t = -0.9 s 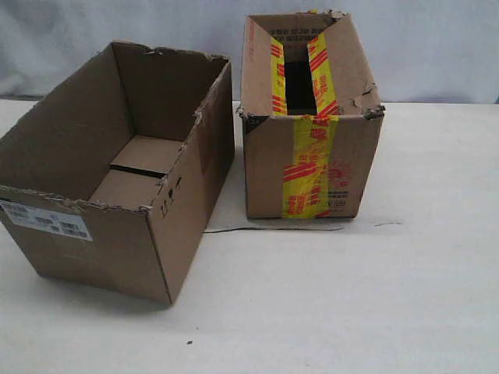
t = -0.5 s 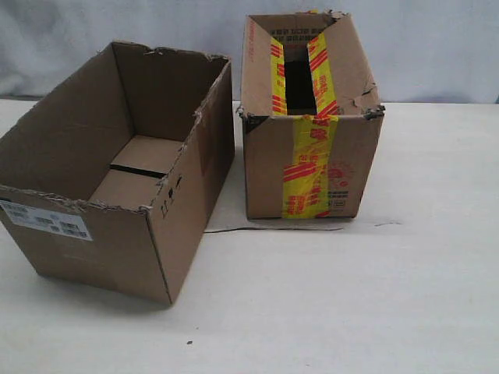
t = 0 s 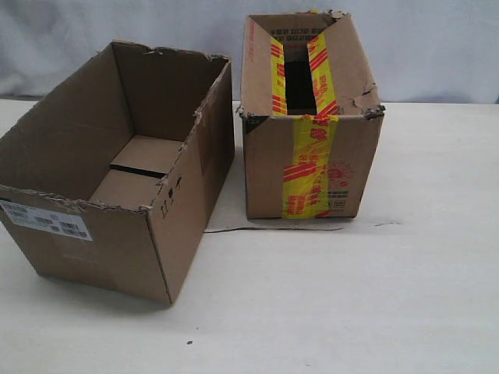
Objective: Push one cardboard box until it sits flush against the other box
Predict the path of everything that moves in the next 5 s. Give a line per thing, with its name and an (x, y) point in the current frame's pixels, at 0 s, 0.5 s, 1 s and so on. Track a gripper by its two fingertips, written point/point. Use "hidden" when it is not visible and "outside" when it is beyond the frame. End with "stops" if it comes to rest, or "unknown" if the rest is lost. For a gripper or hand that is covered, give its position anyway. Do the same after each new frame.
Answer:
open cardboard box with white label: (119, 168) (119, 168) (124, 164) (137, 152) (150, 140) (165, 127) (171, 119) stops
black robot gripper: outside outside outside outside outside (187, 220)/(169, 194) (192, 208)/(176, 177) (145, 229)/(140, 168) (85, 267)/(89, 174) (33, 301)/(45, 180) outside

